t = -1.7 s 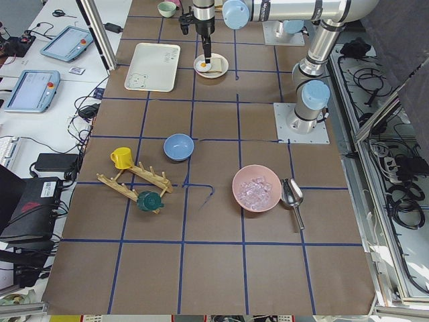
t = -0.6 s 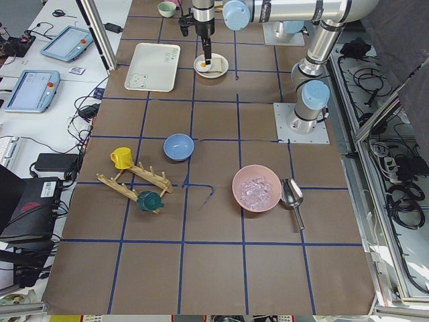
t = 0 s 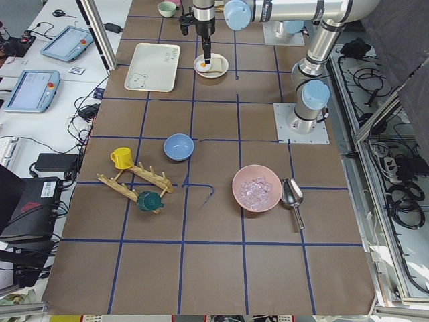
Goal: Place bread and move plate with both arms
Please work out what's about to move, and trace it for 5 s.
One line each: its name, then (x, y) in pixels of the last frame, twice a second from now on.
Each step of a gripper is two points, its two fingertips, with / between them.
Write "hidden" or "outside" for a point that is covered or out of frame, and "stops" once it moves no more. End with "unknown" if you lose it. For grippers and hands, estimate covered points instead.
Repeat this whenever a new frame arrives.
right gripper: (208, 64)/(208, 58) (208, 64)/(208, 57) (208, 64)/(208, 57) (208, 63)/(208, 57) (208, 63)/(208, 56) (208, 62)/(208, 56) (207, 61)/(207, 55) (206, 61)/(206, 54) (208, 57)/(208, 51) (212, 54)/(212, 47) (214, 54)/(214, 47)

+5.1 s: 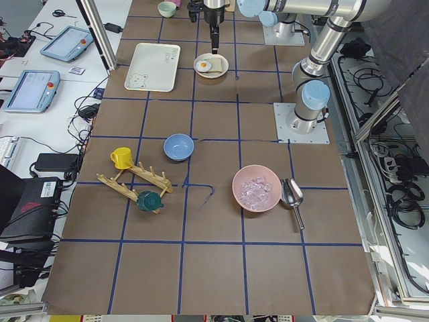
bread slice with brown crust: hidden hidden hidden hidden (205, 45) (208, 54) (212, 63) stops
left gripper: outside outside outside outside (203, 38)/(203, 36) (207, 47)/(207, 45) (210, 56)/(210, 53) (207, 43)/(207, 40) (203, 31)/(203, 26) outside outside
right gripper: (214, 54)/(214, 47) (215, 56)/(215, 49) (216, 58)/(216, 51) (217, 58)/(217, 52) (218, 59)/(218, 52) (218, 59)/(218, 52) (218, 59)/(218, 52) (217, 60)/(217, 53) (216, 60)/(216, 54) (213, 63)/(213, 56) (212, 67)/(212, 60)

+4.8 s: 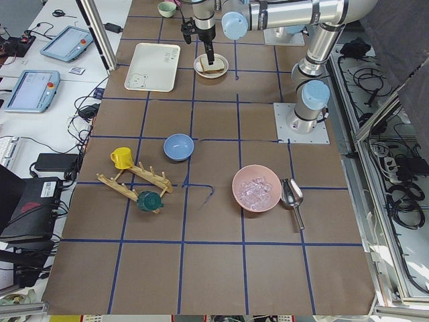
white round plate: (211, 66) (211, 66) (211, 66) (211, 66) (211, 66) (211, 66) (211, 66) (211, 66) (211, 65) (205, 61) (197, 55)
bread slice with brown crust: (212, 64) (212, 64) (212, 64) (212, 64) (212, 64) (212, 64) (212, 64) (212, 64) (212, 63) (205, 59) (197, 54)
pale bread slice: (213, 65) (213, 65) (213, 65) (213, 65) (213, 65) (213, 65) (213, 65) (213, 65) (213, 65) (207, 60) (199, 55)
right gripper: (211, 64)/(211, 58) (214, 71)/(214, 64) (216, 76)/(216, 70) (218, 77)/(218, 71) (220, 79)/(220, 73) (220, 80)/(220, 74) (219, 80)/(219, 75) (219, 79)/(219, 76) (218, 78)/(218, 75) (213, 74)/(213, 72) (205, 69)/(205, 67)

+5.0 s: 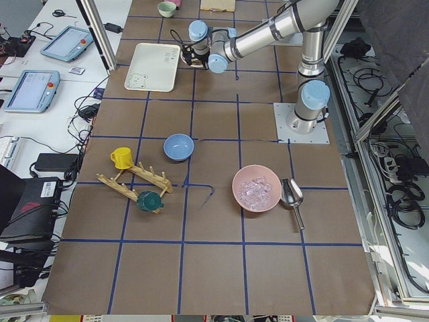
white round plate: (198, 56) (180, 53) (163, 50) (160, 56) (158, 61) stops
bread slice with brown crust: (198, 54) (181, 52) (163, 49) (160, 55) (158, 59) stops
pale bread slice: (200, 56) (182, 53) (165, 50) hidden hidden hidden hidden (161, 62) stops
right gripper: (206, 69)/(206, 67) (186, 66)/(186, 64) (166, 63)/(166, 61) (159, 69)/(159, 67) (155, 73)/(155, 70) (158, 73)/(158, 69) (160, 74)/(161, 68) (169, 72)/(169, 66) (184, 68)/(184, 62) (199, 64)/(199, 57) (204, 63)/(204, 56)

